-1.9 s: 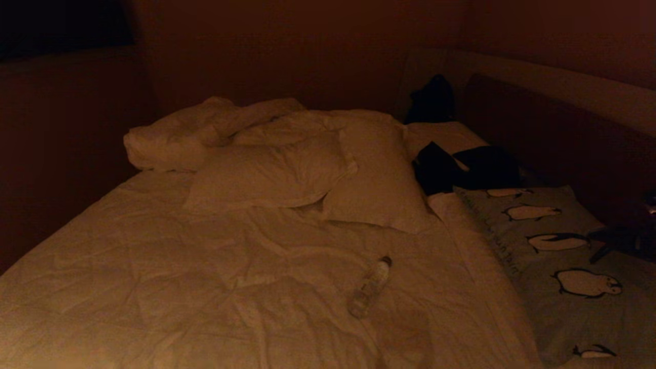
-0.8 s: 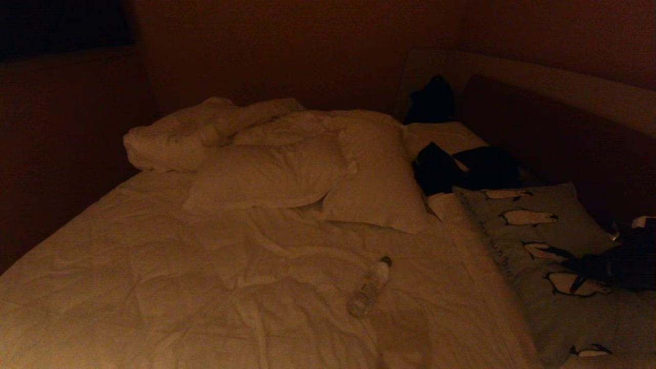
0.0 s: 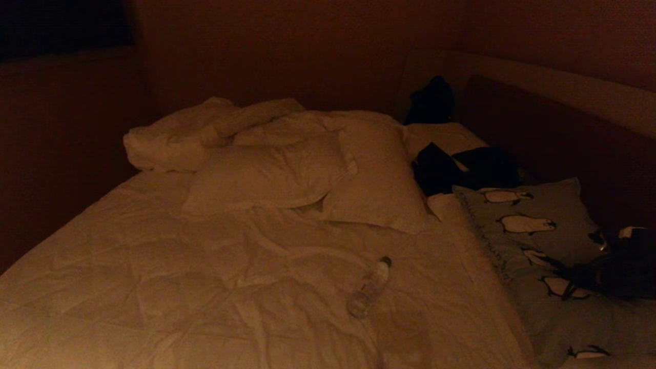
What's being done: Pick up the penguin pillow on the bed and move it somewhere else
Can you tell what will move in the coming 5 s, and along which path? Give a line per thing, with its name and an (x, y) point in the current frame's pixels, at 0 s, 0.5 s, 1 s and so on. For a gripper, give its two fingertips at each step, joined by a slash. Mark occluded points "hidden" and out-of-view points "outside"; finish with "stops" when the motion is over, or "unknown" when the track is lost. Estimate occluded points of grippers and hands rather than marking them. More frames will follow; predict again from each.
gray penguin pillow: (575, 271) (575, 271) (574, 269) (571, 262) (580, 248) (591, 230) (596, 210) (601, 198) (606, 190) (605, 190) (597, 193)
robot's right gripper: (549, 276)/(590, 286) (559, 277)/(581, 283) (567, 266)/(571, 267) (573, 246)/(574, 247) (594, 216)/(595, 216) (612, 183)/(613, 183) (625, 161)/(626, 161) (643, 143)/(644, 144) stops

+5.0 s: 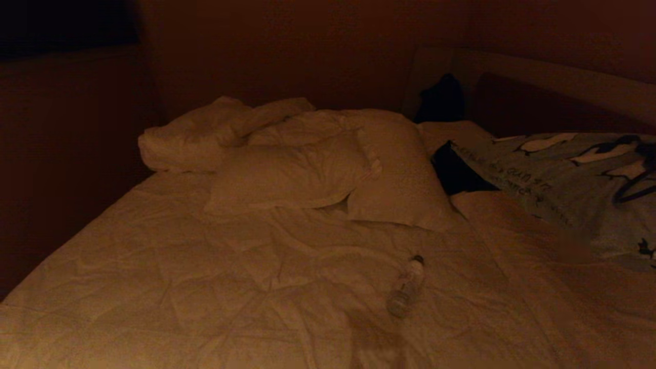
gray penguin pillow: (597, 193) (597, 194) (597, 195) (595, 196) (594, 197) (594, 197) (581, 199) (561, 202) (522, 211) (490, 220) (476, 228)
robot's right gripper: (644, 142)/(645, 142) (643, 143)/(644, 143) (643, 144)/(644, 145) (642, 145)/(643, 145) (642, 145)/(643, 146) (641, 145)/(642, 146) (637, 145)/(638, 145) (601, 146)/(602, 146) (527, 159)/(528, 159) (493, 170)/(494, 171) (480, 175)/(481, 175)

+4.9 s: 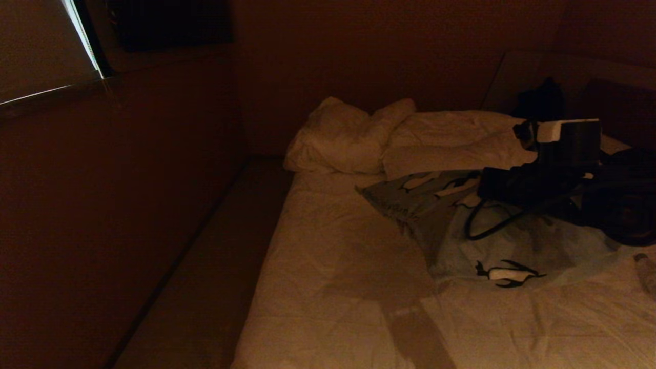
gray penguin pillow: (482, 225) (462, 231) (441, 227) (416, 233) (391, 261) (393, 281) (395, 294) stops
robot's right gripper: (486, 174)/(486, 174) (455, 185)/(455, 186) (436, 174)/(437, 174) (408, 183)/(409, 183) (387, 220)/(388, 220) (380, 228)/(394, 221) (400, 195)/(421, 188) (491, 147)/(492, 147) (582, 164)/(582, 164) outside outside

